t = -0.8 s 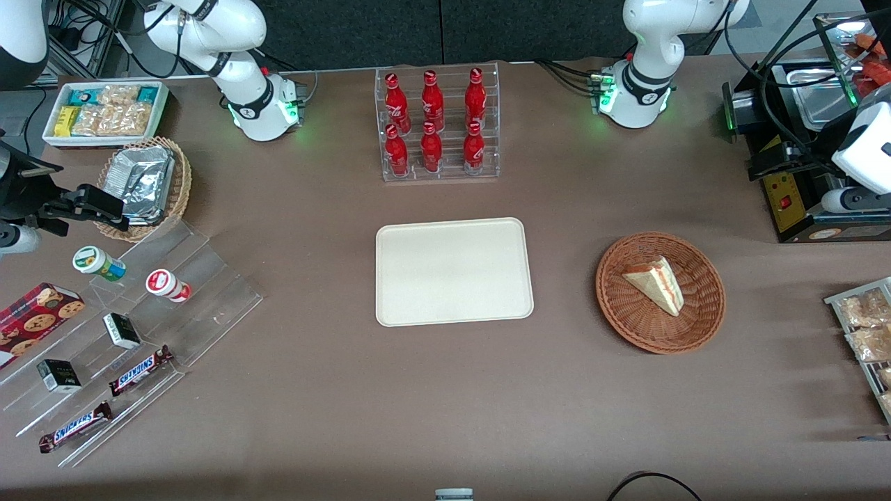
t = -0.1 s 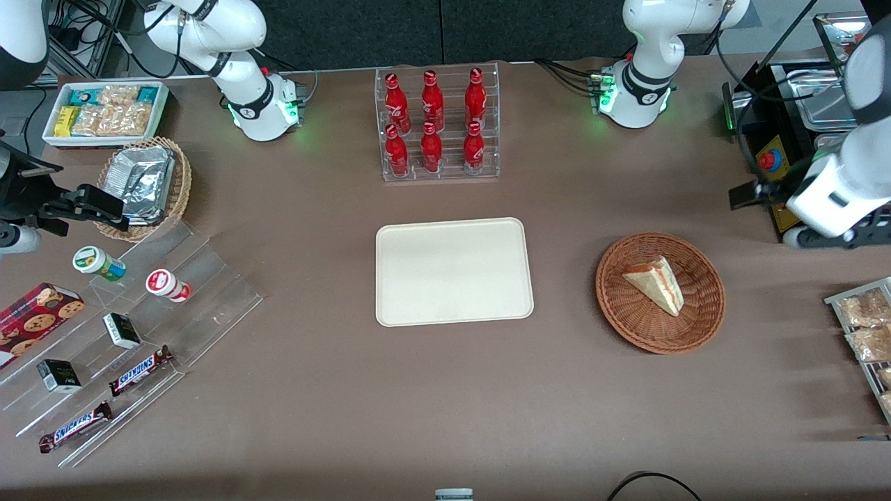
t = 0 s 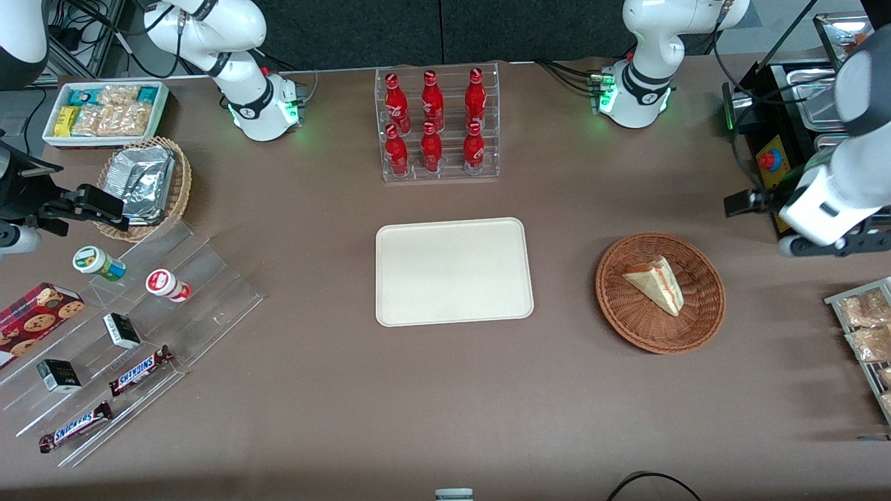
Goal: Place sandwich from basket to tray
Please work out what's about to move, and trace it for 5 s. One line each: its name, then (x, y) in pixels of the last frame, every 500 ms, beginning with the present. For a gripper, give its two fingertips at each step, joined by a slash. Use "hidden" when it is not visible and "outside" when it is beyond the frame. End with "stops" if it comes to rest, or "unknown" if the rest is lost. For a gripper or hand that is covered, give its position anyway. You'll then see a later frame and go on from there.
triangular sandwich: (657, 284) (657, 284) (657, 284) (657, 284) (657, 284) (657, 284) (660, 285) (645, 281) (581, 281) (510, 277) (465, 269)
gripper: (730, 212)/(783, 207) (688, 264)/(726, 244) (666, 287)/(692, 260) (652, 287)/(677, 261) (646, 282)/(671, 256) (647, 279)/(666, 259) (656, 277)/(663, 269) (650, 264)/(654, 259) (575, 251)/(581, 248) (493, 249)/(498, 247) (455, 246)/(460, 245)

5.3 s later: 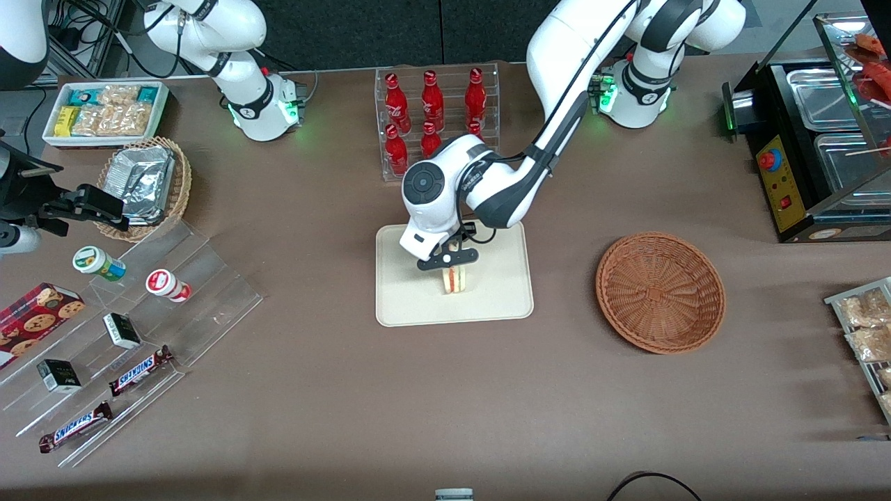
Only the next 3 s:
gripper: (449, 247)/(455, 246) (445, 248)/(455, 247) (433, 250)/(469, 243) (482, 251)/(525, 234) (581, 223)/(630, 201) (679, 188)/(736, 174) (740, 162)/(800, 158)

